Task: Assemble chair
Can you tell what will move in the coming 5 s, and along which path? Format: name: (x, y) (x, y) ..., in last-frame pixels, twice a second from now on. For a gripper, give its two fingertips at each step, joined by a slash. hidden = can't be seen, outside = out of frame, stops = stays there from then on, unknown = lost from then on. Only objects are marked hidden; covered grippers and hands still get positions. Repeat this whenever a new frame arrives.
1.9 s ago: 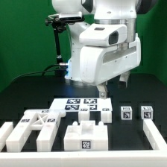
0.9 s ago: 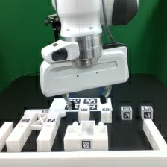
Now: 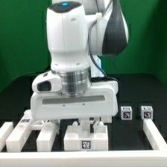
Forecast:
white chair seat: (86, 136) (93, 136) (98, 136) (104, 137) (115, 139) (130, 142) (134, 143) stops
gripper: (63, 134)/(90, 133) (70, 136)/(85, 135) (77, 136)/(78, 136) (77, 136)/(78, 136) (92, 140)/(93, 139) (106, 145)/(107, 145) (109, 146)/(111, 146) (97, 147)/(123, 145) (95, 147)/(124, 145) (91, 122)/(119, 119) (94, 115)/(121, 113)

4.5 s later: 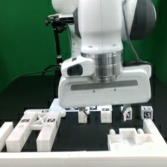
white chair leg: (106, 114) (106, 114) (106, 114) (106, 114) (106, 114) (106, 114) hidden hidden hidden (120, 99) (134, 103)
gripper: (91, 122)/(119, 119) (94, 115)/(121, 113) (95, 106)/(119, 104) (96, 111)/(120, 111) (97, 113)/(119, 114) (98, 114)/(120, 115) (104, 115)/(114, 115) (104, 114)/(114, 114) (106, 97)/(117, 96) (123, 94)/(136, 92) (124, 98)/(138, 96)

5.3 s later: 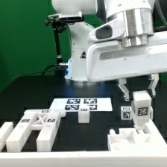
white chair leg: (141, 110) (146, 115) (151, 124) (151, 126) (151, 127) (150, 129) stops
gripper: (134, 99)/(148, 97) (137, 102)/(150, 101) (143, 111)/(156, 110) (143, 114)/(156, 112) (143, 115)/(156, 114) (142, 119)/(155, 117) (138, 119)/(160, 117) (134, 120)/(163, 116) (135, 122)/(166, 118) (134, 126)/(165, 121) (140, 125)/(159, 123)

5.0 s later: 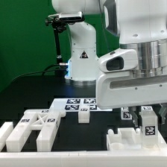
gripper: (140, 125)/(159, 123) (141, 124)/(155, 125) (144, 122)/(151, 126) (140, 121)/outside (137, 124)/outside (139, 127)/(166, 126) (145, 126)/(159, 128) (148, 126)/(155, 130) (137, 126)/(165, 130) (134, 127)/(166, 124) (141, 126)/(160, 125)

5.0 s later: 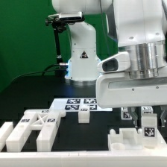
gripper: (141, 126)/(160, 125) (145, 124)/(155, 127) (147, 124)/(156, 129) (139, 124)/outside (136, 128)/outside (144, 127)/(158, 127) (148, 125)/(157, 129) (148, 125)/(158, 129) (131, 127)/(162, 129) (139, 125)/outside (146, 124)/(161, 124)

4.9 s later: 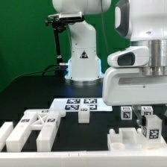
white chair seat: (133, 142) (133, 143) (133, 142) (133, 142) (133, 142) (133, 143) (132, 143) (133, 142) (132, 141) (129, 141) (129, 141)
white chair leg: (152, 133) (150, 133) (153, 133) (152, 134) (152, 134) (152, 134) (149, 134) (150, 134) (149, 134) (146, 134) (146, 134)
gripper: (144, 125)/(163, 124) (143, 124)/(157, 126) (148, 121)/(153, 126) (143, 120)/(163, 128) (135, 123)/outside (135, 128)/(166, 128) (142, 127)/(157, 129) (144, 125)/(152, 129) (146, 124)/(147, 130) (145, 122)/(144, 133) (135, 104)/(137, 112)

